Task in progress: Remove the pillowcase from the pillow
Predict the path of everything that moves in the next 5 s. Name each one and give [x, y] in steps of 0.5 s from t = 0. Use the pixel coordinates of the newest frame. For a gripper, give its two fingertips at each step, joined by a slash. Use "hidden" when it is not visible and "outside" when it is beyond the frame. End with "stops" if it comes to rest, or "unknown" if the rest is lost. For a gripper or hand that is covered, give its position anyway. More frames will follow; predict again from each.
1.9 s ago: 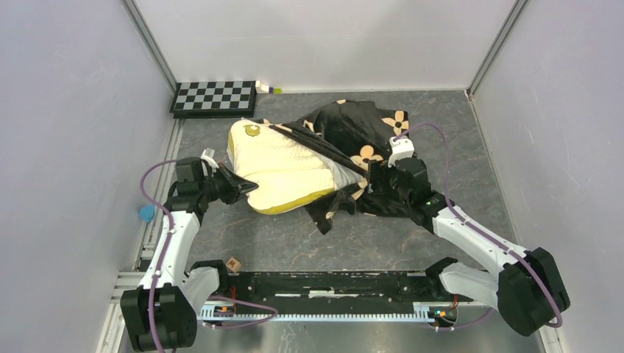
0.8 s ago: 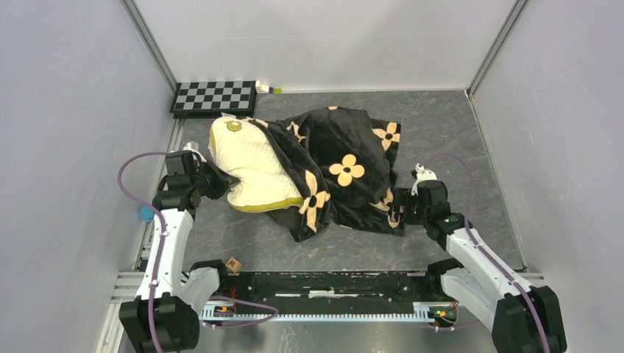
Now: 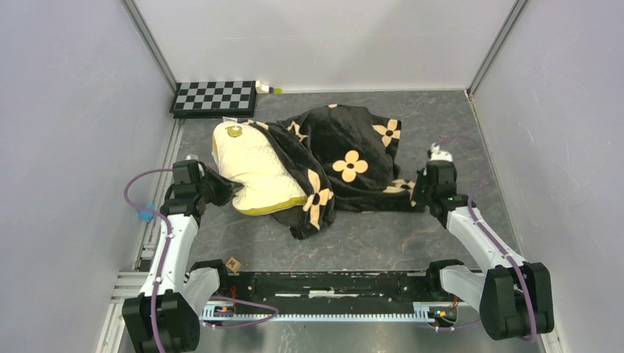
cream pillow with yellow edge: [289, 163] [274, 165] [273, 165] [280, 164] [282, 165] [281, 164] [279, 163] [280, 163] [281, 164] [282, 165] [284, 170]
black floral pillowcase: [335, 165] [336, 171] [336, 174] [336, 174] [334, 174] [333, 165] [334, 159] [337, 158] [341, 157] [346, 157] [362, 164]
robot's left gripper: [240, 185]/[240, 185] [212, 181]/[212, 181] [216, 175]/[216, 175] [223, 175]/[223, 175] [227, 180]/[227, 180] [230, 183]/[230, 183] [228, 184]/[228, 184] [227, 185]/[227, 185] [227, 185]/[227, 185] [223, 189]/[223, 189] [219, 196]/[219, 196]
robot's right gripper: [416, 192]/[416, 192] [478, 165]/[478, 165] [458, 154]/[481, 173] [384, 170]/[405, 174] [355, 179]/[373, 178] [347, 145]/[365, 147] [374, 143]/[374, 143] [364, 151]/[385, 150] [369, 160]/[369, 160] [420, 151]/[420, 151] [449, 166]/[449, 166]

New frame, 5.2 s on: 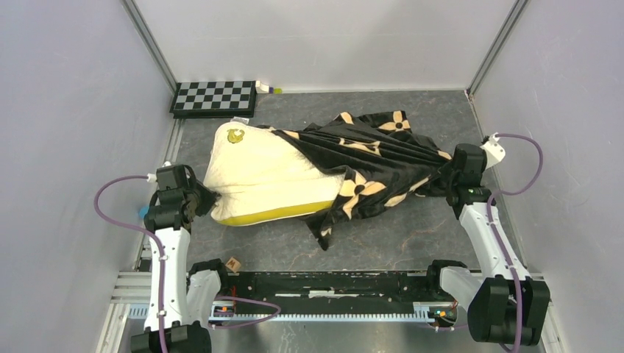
cream pillow with yellow edge: [285, 172] [276, 157] [253, 190] [270, 186] [279, 193] [277, 195] [277, 195] [264, 194] [226, 191] [219, 181] [221, 174]
black floral pillowcase: [367, 166] [378, 159] [403, 178] [410, 179] [418, 179] [419, 179] [420, 179] [420, 174] [414, 159] [414, 145] [418, 140]
robot's left gripper: [215, 195]/[215, 195] [203, 172]/[203, 172] [177, 169]/[177, 169] [199, 172]/[199, 172] [195, 182]/[207, 158] [230, 160]/[258, 149] [298, 186]/[326, 193] [313, 199]/[338, 205] [258, 182]/[277, 172] [255, 142]/[276, 130] [231, 134]/[257, 124]
robot's right gripper: [453, 166]/[453, 166] [468, 150]/[468, 150] [502, 151]/[502, 151] [450, 151]/[451, 152] [393, 143]/[419, 146] [376, 164]/[403, 161] [379, 197]/[405, 193] [382, 204]/[403, 202] [401, 180]/[417, 185] [388, 121]/[408, 127] [398, 133]/[425, 132]

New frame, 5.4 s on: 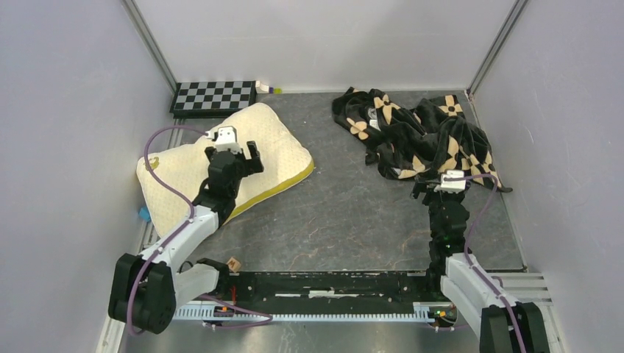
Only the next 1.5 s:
robot's left gripper: [231, 156]/[257, 152] [221, 169]/[247, 167] stops

